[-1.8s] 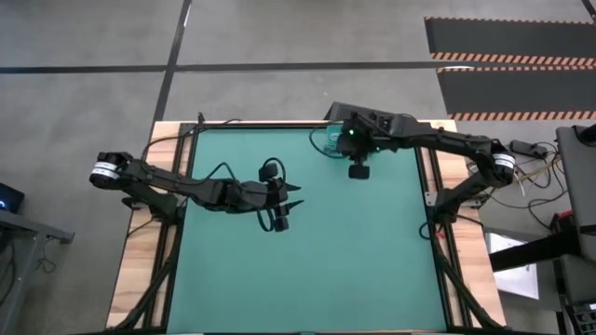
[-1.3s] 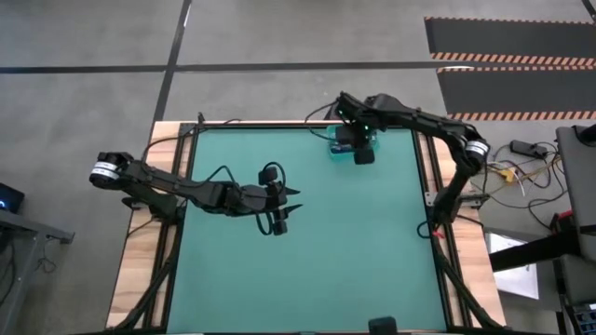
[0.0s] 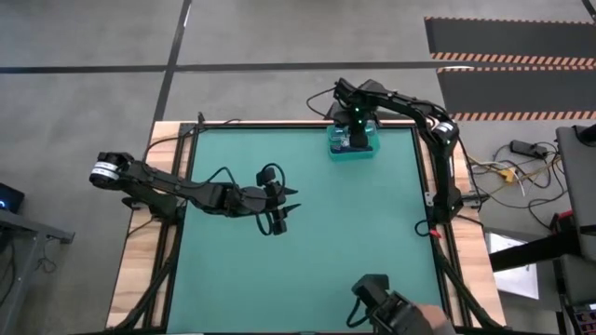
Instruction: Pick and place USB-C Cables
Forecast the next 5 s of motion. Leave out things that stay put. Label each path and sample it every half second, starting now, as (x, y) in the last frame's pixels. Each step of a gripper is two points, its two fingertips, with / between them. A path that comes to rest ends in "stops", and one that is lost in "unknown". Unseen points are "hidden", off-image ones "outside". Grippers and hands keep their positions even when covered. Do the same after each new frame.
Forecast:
robot's left gripper: (298, 193)/(300, 203) (297, 192)/(300, 202) (297, 192)/(300, 202) (297, 192)/(300, 202) (297, 192)/(300, 202) (297, 192)/(300, 202) (296, 189)/(299, 200) (291, 188)/(293, 199) (273, 201)/(273, 211) (252, 196)/(252, 200) (241, 199)/(241, 199)
robot's right gripper: (350, 133)/(350, 133) (348, 134)/(348, 134) (347, 134)/(347, 134) (347, 134)/(347, 134) (347, 135)/(347, 132) (346, 132)/(346, 129) (331, 148)/(331, 145) (322, 169)/(322, 167) (328, 189)/(328, 186) (341, 196)/(340, 193) (347, 192)/(347, 189)

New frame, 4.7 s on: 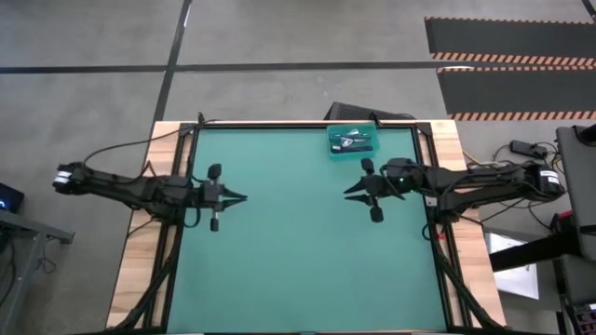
robot's left gripper: (246, 197)/(246, 198) (238, 199)/(238, 199) stops
robot's right gripper: (344, 196)/(343, 193) (352, 191)/(352, 188) (366, 190)/(366, 187) (376, 190)/(376, 187) (384, 189)/(384, 186) (381, 197)/(381, 194) stops

